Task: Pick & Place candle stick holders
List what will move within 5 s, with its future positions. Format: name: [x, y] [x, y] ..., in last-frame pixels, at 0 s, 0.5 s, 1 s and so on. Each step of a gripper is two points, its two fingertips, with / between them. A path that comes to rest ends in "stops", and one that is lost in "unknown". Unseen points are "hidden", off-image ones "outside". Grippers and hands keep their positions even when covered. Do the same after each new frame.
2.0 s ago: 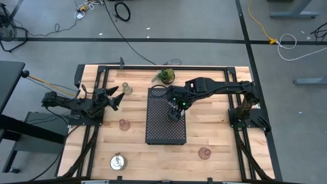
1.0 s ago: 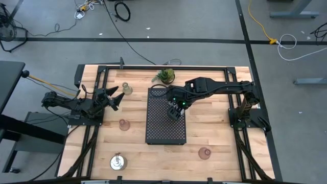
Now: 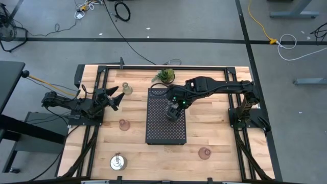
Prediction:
robot's left gripper: [119, 87]/[124, 93] [119, 87]/[124, 93] [118, 87]/[124, 93] [118, 87]/[124, 93] [119, 87]/[124, 93] [119, 87]/[124, 93] [118, 85]/[119, 91] [127, 95]/[126, 109] [119, 124]/[114, 137] [114, 146]/[108, 161] [111, 152]/[108, 168]
robot's right gripper: [171, 114]/[179, 104] [176, 116]/[184, 105] [176, 118]/[183, 107] [176, 122]/[184, 113] [173, 121]/[184, 114] [173, 120]/[184, 113] [173, 120]/[183, 112] [176, 121]/[182, 109] [178, 121]/[184, 109] [174, 121]/[181, 110] [152, 115]/[157, 105]

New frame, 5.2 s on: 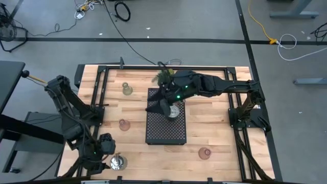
robot's left gripper: [113, 154]/[109, 169] [114, 151]/[111, 167] [115, 151]/[113, 166] [121, 151]/[118, 167] [121, 149]/[120, 165] [120, 155]/[120, 171] [113, 153]/[115, 168] [114, 155]/[116, 170] [114, 156]/[118, 170] [108, 161]/[111, 175] [114, 159]/[119, 172]
robot's right gripper: [145, 111]/[148, 101] [142, 104]/[141, 95] stops

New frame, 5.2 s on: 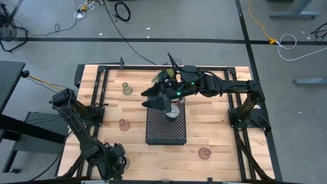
smoky glass jar with silver lid: [121, 163] [122, 163] [122, 163] hidden hidden hidden [119, 158] [122, 148] [133, 138] [150, 133] [167, 129]
robot's left gripper: [115, 158]/[121, 170] [116, 157]/[124, 169] [117, 157]/[125, 168] [116, 159]/[124, 171] [118, 159]/[125, 169] [117, 160]/[123, 170] [112, 157]/[118, 167] [114, 143]/[118, 151] [125, 131]/[128, 139] [143, 125]/[146, 132] [157, 117]/[163, 127]
robot's right gripper: [142, 105]/[141, 95] [142, 105]/[141, 95] [142, 105]/[141, 95] [142, 105]/[141, 95] [142, 105]/[141, 95] [142, 105]/[141, 95] [142, 105]/[141, 95] [140, 96]/[141, 86] [158, 99]/[162, 88] [188, 94]/[196, 82] [197, 95]/[205, 82]

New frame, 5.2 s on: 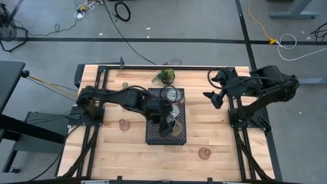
smoky glass jar with silver lid: [174, 127] [174, 127] [173, 128] [173, 128] [170, 129] [167, 130] [167, 130] [167, 130] [167, 130] [169, 128] [172, 126]
robot's left gripper: [165, 119]/[171, 130] [166, 124]/[174, 133] [166, 124]/[174, 133] [167, 122]/[176, 131] [170, 120]/[179, 129] [169, 121]/[179, 130] [147, 120]/[157, 129] [148, 125]/[157, 136] [155, 127]/[162, 137] [162, 124]/[169, 133] [166, 123]/[173, 132]
robot's right gripper: [202, 94]/[210, 80] [210, 90]/[218, 77] stops

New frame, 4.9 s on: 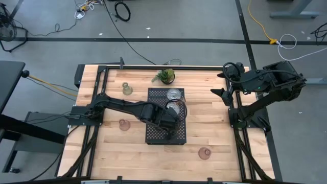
robot's left gripper: [164, 123]/[171, 133] [164, 124]/[172, 133] [165, 124]/[172, 133] [155, 122]/[161, 133] [154, 119]/[158, 132] [146, 118]/[148, 133] [145, 117]/[146, 132] [146, 112]/[148, 127] stops
robot's right gripper: [210, 90]/[217, 76] [210, 90]/[217, 76] [210, 91]/[217, 77] [203, 92]/[207, 79] [199, 115]/[194, 102] [194, 169]/[199, 158] [188, 180]/[195, 171] [199, 168]/[207, 160] [203, 157]/[211, 149] [203, 161]/[211, 153] [203, 157]/[211, 150]

